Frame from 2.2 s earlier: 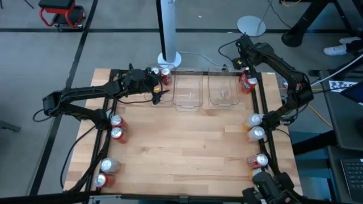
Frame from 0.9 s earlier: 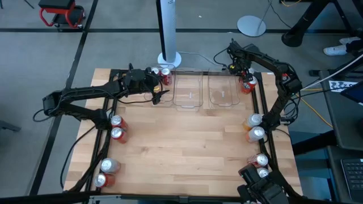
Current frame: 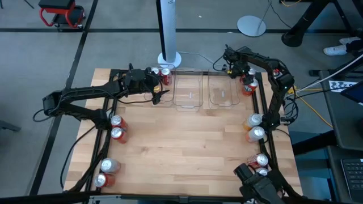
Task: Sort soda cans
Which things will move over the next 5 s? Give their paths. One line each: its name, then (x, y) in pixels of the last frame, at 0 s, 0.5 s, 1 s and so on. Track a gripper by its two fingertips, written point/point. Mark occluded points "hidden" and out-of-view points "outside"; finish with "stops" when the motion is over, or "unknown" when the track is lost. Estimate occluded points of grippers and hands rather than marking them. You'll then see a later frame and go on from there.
red soda can: (248, 76) (248, 72) hidden hidden hidden (200, 117) (197, 119) (195, 122) stops
robot's left gripper: (166, 78)/(169, 90) (166, 78)/(169, 90) (166, 78)/(169, 90) (165, 80)/(169, 91) (165, 80)/(169, 91) (164, 81)/(168, 92) (164, 81)/(168, 92) (164, 81)/(168, 92) (164, 81)/(168, 92) (171, 90)/(171, 103) (182, 101)/(181, 113)
robot's right gripper: (250, 79)/(247, 71) (250, 74)/(246, 66) (243, 61)/(238, 53) (223, 65)/(215, 58) (209, 92)/(199, 88) (206, 118)/(195, 117) (201, 121)/(191, 123) (201, 122)/(189, 123) (199, 120)/(187, 121) (214, 115)/(202, 110) (215, 106)/(210, 100)

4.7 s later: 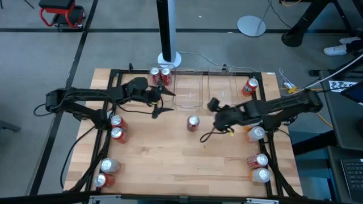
robot's left gripper: (176, 96)/(175, 109) (188, 106)/(186, 118) (196, 112)/(195, 124) (197, 115)/(197, 126) (198, 116)/(197, 126) (198, 116)/(198, 125) (198, 115)/(198, 125) (199, 115)/(199, 125) (199, 115)/(199, 126) stops

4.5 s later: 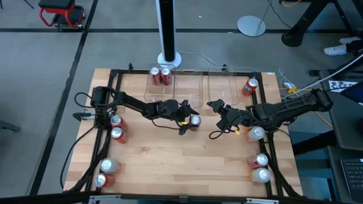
red soda can: (195, 123) (195, 123) (195, 123) (195, 122) (194, 122) (194, 121) (191, 117) (181, 104) (167, 90) (158, 85) (153, 86)
robot's left gripper: (200, 116)/(199, 127) (199, 116)/(198, 129) (198, 116)/(198, 129) (198, 114)/(198, 127) (198, 115)/(198, 125) (198, 115)/(198, 125) (196, 110)/(196, 121) (182, 94)/(185, 105) (163, 77)/(170, 85) (155, 76)/(162, 83) (150, 78)/(158, 83)

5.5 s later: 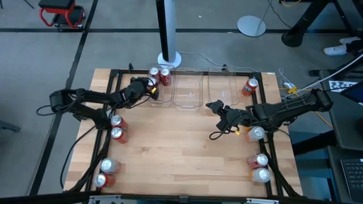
robot's left gripper: (150, 79)/(158, 83) (151, 79)/(159, 84) (150, 78)/(160, 84) (153, 72)/(162, 81) (166, 79)/(169, 92) (166, 80)/(170, 93) (168, 85)/(171, 98) stops
robot's right gripper: (212, 110)/(206, 105) (212, 110)/(206, 105) (212, 110)/(206, 105) (211, 111)/(206, 106) (216, 115)/(210, 105) (234, 132)/(227, 119) (255, 154)/(250, 140) (261, 165)/(256, 151) (260, 165)/(255, 151) (262, 166)/(257, 152) (264, 164)/(259, 152)

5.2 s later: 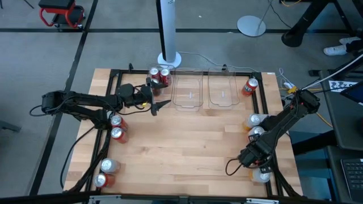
red soda can: (257, 161) hidden hidden (215, 130) stops
robot's left gripper: (169, 87)/(171, 100) (169, 87)/(171, 100) (169, 87)/(171, 100) (169, 87)/(171, 100) (169, 87)/(171, 100) (169, 87)/(171, 100) (170, 91)/(172, 104) (188, 102)/(188, 116) (209, 116)/(209, 129) (217, 120)/(217, 133) (217, 122)/(217, 134)
robot's right gripper: (264, 163)/(259, 152) (249, 157)/(244, 146) (230, 145)/(223, 135) (221, 134)/(214, 125) (220, 134)/(212, 123) (227, 131)/(218, 120) (229, 126)/(222, 113) (223, 113)/(219, 101) (226, 105)/(221, 95) stops

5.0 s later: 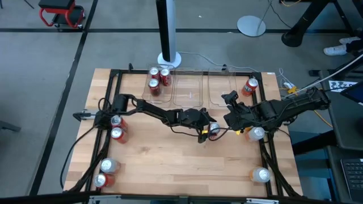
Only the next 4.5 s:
red soda can: (213, 130) (213, 130) (208, 127) (199, 121) (188, 115) hidden hidden (168, 87) stops
robot's left gripper: (217, 122)/(217, 134) (218, 123)/(218, 134) (214, 120)/(214, 131) (205, 115)/(206, 127) (184, 90)/(188, 100) (169, 74)/(176, 83) (170, 76)/(177, 84) (167, 78)/(175, 84) stops

